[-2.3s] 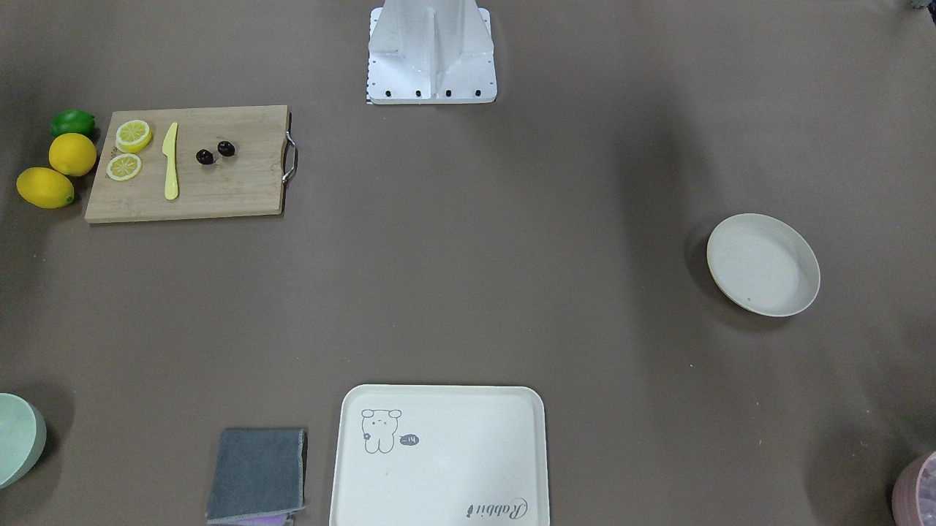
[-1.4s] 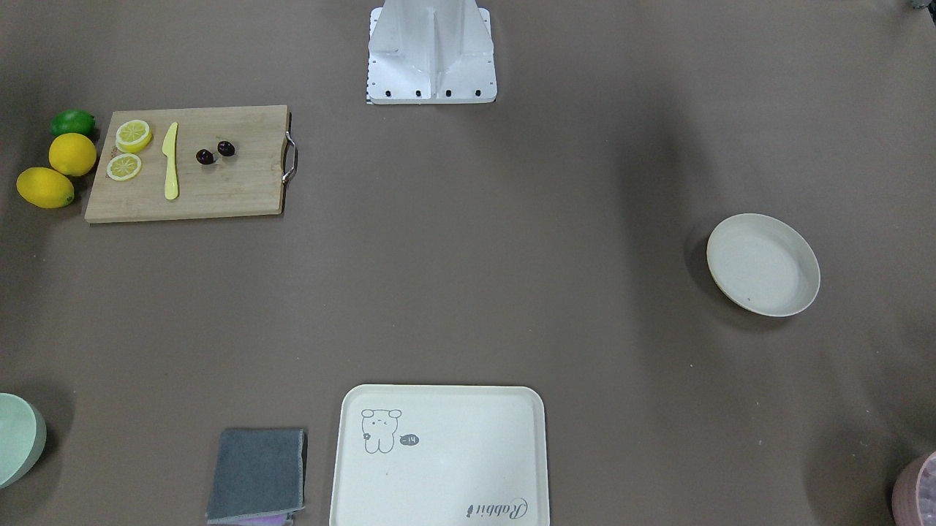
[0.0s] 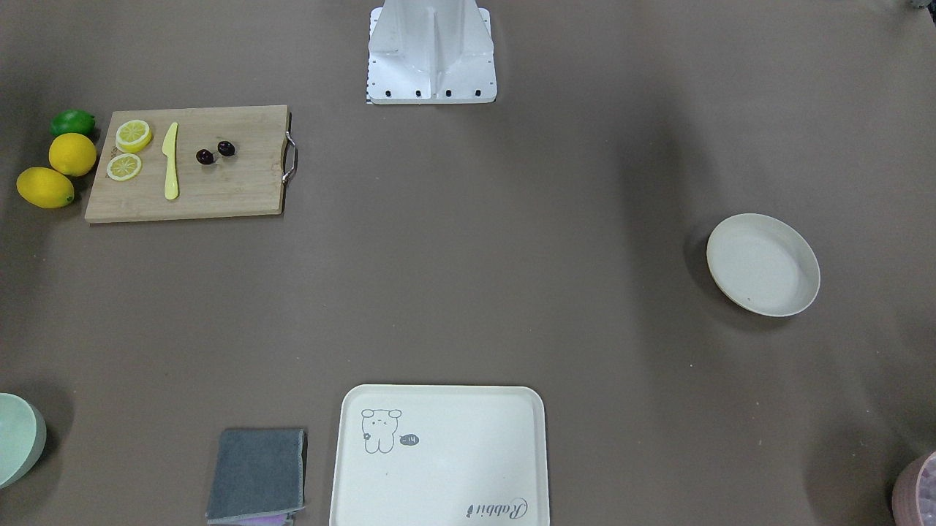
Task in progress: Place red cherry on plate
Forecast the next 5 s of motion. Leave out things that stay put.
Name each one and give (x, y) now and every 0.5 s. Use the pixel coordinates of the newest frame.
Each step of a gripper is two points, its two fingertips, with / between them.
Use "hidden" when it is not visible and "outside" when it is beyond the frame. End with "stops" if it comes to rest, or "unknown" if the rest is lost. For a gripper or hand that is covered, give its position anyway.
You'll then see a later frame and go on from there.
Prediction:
robot's left gripper: outside outside outside outside outside outside (911, 250)/(863, 241) (859, 256)/(813, 246) (835, 255)/(791, 244) (815, 255)/(791, 249) (812, 255)/(792, 250)

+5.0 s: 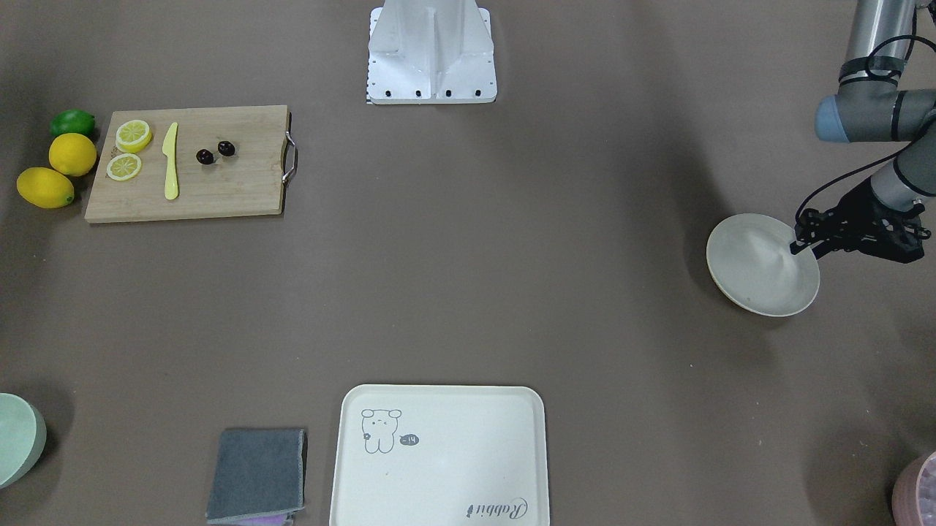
round cream plate: (763, 264) (765, 264) (768, 263) (748, 263) (601, 260) (498, 246) (424, 235) stops
robot's left gripper: (812, 255)/(792, 250) (805, 255)/(799, 253) (809, 263)/(806, 262) (820, 266)/(818, 265) (662, 250)/(660, 250) (516, 229)/(514, 230) (478, 222)/(476, 222) (477, 220)/(474, 220) (511, 228)/(472, 228) (552, 237)/(504, 234) (576, 243)/(525, 240)
robot's right gripper: outside outside outside outside outside outside outside (8, 153)/outside (72, 139)/(15, 147) (156, 151)/(100, 158) (221, 153)/(169, 155)

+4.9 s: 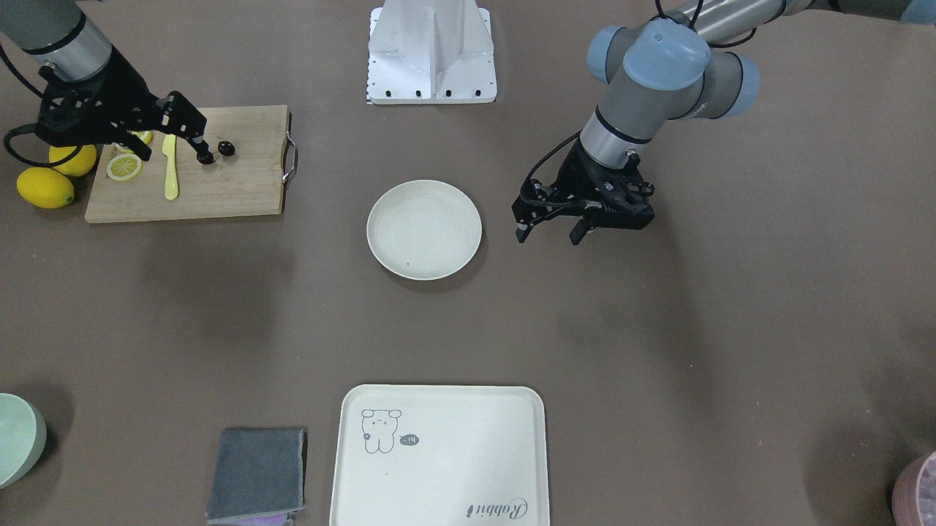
dark red cherry: (205, 156) (205, 156) (205, 156) (205, 156) (205, 156) (205, 156) (205, 156) (204, 158) (202, 159) (274, 181) (346, 204)
dark red cherry: (225, 148) (225, 148) (225, 148) (225, 148) (225, 148) (225, 148) (225, 148) (223, 150) (221, 153) (294, 174) (366, 195)
robot's left gripper: (572, 242)/(522, 239) (581, 247)/(531, 244) (587, 250)/(537, 248) (590, 253)/(540, 251) (591, 252)/(540, 250) (589, 251)/(538, 249) (590, 251)/(539, 249) (589, 250)/(538, 248) (590, 250)/(539, 248) (594, 253)/(543, 251) (649, 279)/(594, 272)
robot's right gripper: (207, 154)/(155, 157) (229, 157)/(181, 151) (227, 157)/(183, 143) (239, 158)/(196, 143) (231, 165)/(190, 150) (218, 166)/(189, 154) (223, 164)/(193, 152) (220, 163)/(203, 156) (210, 165)/(196, 160) (255, 166)/(243, 163) (350, 195)/(336, 193)

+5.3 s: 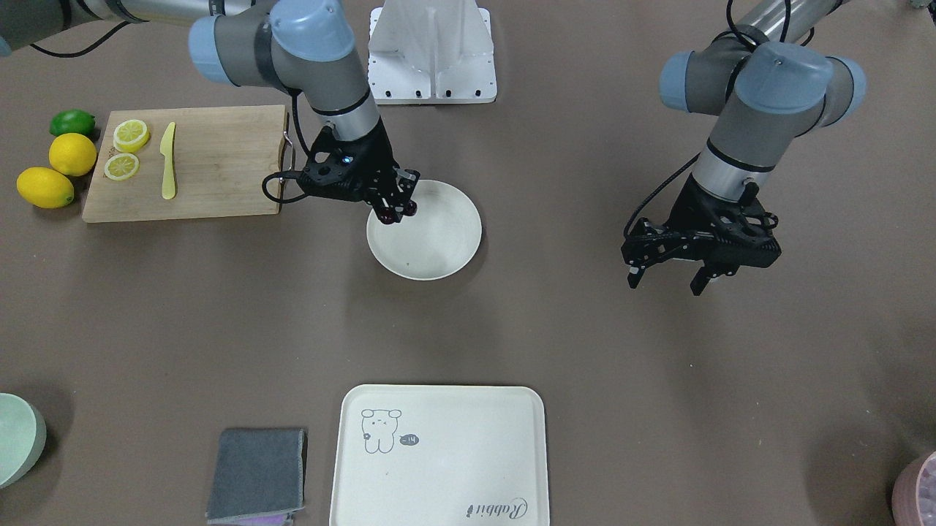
dark red cherry: (388, 216) (404, 226) (420, 235) stops
dark red cherry: (408, 207) (421, 214) (434, 221) stops
robot's left gripper: (690, 291)/(632, 284) (707, 296)/(649, 289) (711, 297)/(652, 290) (750, 299)/(689, 293) (889, 281)/(823, 270) outside/(909, 246) outside/(932, 217) outside outside stops
robot's right gripper: (397, 221)/(383, 219) (425, 235)/(411, 233) (431, 233)/(402, 229) (369, 215)/(314, 208) (193, 201)/(130, 199) (25, 192)/outside outside outside stops

